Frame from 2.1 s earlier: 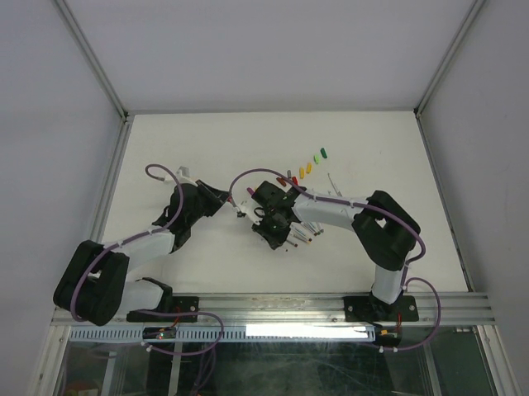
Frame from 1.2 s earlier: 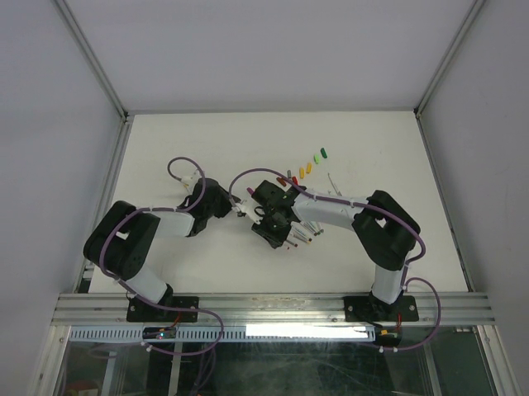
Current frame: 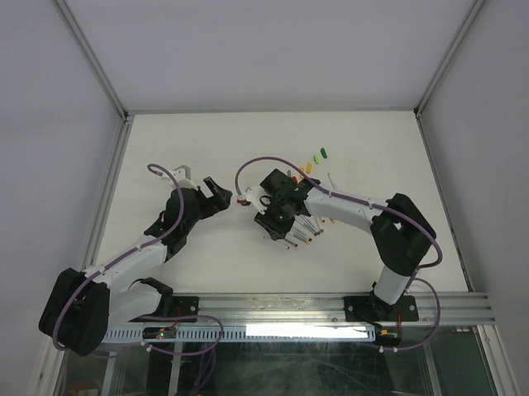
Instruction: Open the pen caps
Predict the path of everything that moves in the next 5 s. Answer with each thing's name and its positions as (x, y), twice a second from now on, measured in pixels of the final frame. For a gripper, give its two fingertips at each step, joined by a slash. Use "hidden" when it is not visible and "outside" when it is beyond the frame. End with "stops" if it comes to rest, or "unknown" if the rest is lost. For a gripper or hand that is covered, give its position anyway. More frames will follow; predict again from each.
yellow pen cap: hidden hidden (184, 182) hidden hidden hidden (208, 183) (240, 188) (260, 189) (267, 188) (265, 187)
white pen with yellow end: hidden hidden hidden hidden (193, 196) (191, 198) (207, 202) (242, 211) (262, 213) (270, 211) (269, 210)
robot's left gripper: (207, 201)/(230, 192) (195, 206)/(218, 195) (184, 210)/(209, 198) (183, 199)/(196, 193) (185, 195)/(193, 192) (187, 194)/(189, 193) (199, 200)/(201, 199) (247, 209)/(247, 209) (261, 206)/(262, 206) (270, 205)/(271, 206) (253, 193)/(265, 197)
robot's right gripper: (274, 238)/(277, 231) (273, 236)/(276, 229) (273, 234)/(276, 228) (273, 234)/(276, 228) (273, 234)/(276, 228) (272, 232)/(275, 226) (273, 220)/(278, 207) (267, 222)/(269, 212) (264, 225)/(266, 216) (264, 221)/(264, 221) (263, 216)/(263, 215)

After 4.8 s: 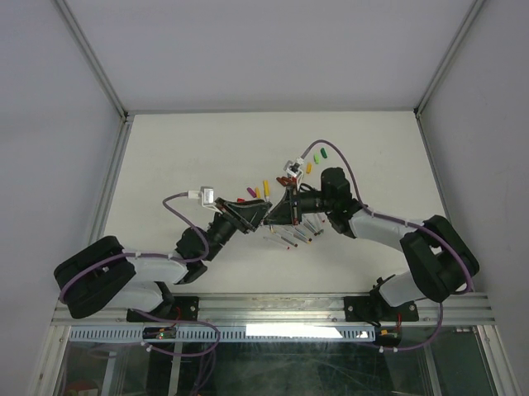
yellow pen cap: (266, 187) (264, 186) (265, 189) (268, 191) (270, 195) hidden hidden (213, 211) (221, 206) (231, 198) (231, 198)
white pen with yellow end: (269, 211) (269, 207) (271, 210) (274, 212) (274, 219) (270, 234) (265, 249) (269, 247) stops
robot's left gripper: (263, 200)/(270, 202) (248, 182)/(263, 181) (267, 186)/(269, 185) (272, 189)/(274, 189) (269, 187)/(271, 187) (202, 124)/(203, 124) (206, 182)/(208, 181) (212, 213)/(214, 211) (217, 207)/(221, 203) (213, 205)/(220, 199) (208, 202)/(223, 193)
robot's right gripper: (263, 220)/(264, 220) (265, 217)/(265, 217) (268, 220)/(268, 220) (267, 218)/(268, 214) (266, 212)/(266, 212) (259, 232)/(259, 232) (261, 250)/(261, 250) (267, 249)/(268, 246) (267, 249)/(269, 245) stops

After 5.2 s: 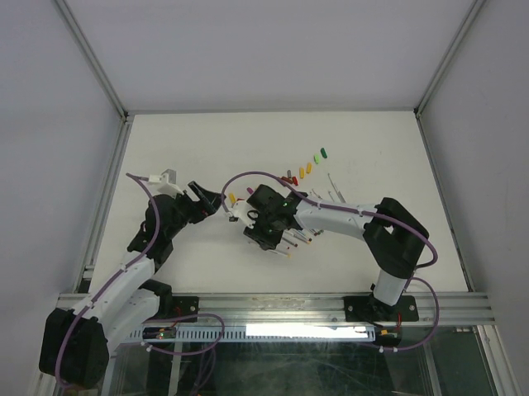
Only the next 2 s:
robot's left gripper: (208, 203)/(223, 195) (212, 201)/(229, 195) (217, 160)/(234, 159) (205, 111)/(224, 116) (198, 104)/(219, 112)
robot's right gripper: (264, 248)/(266, 243) (269, 230)/(271, 222) (311, 164)/(334, 142) (323, 115)/(352, 94) (337, 102)/(371, 90)

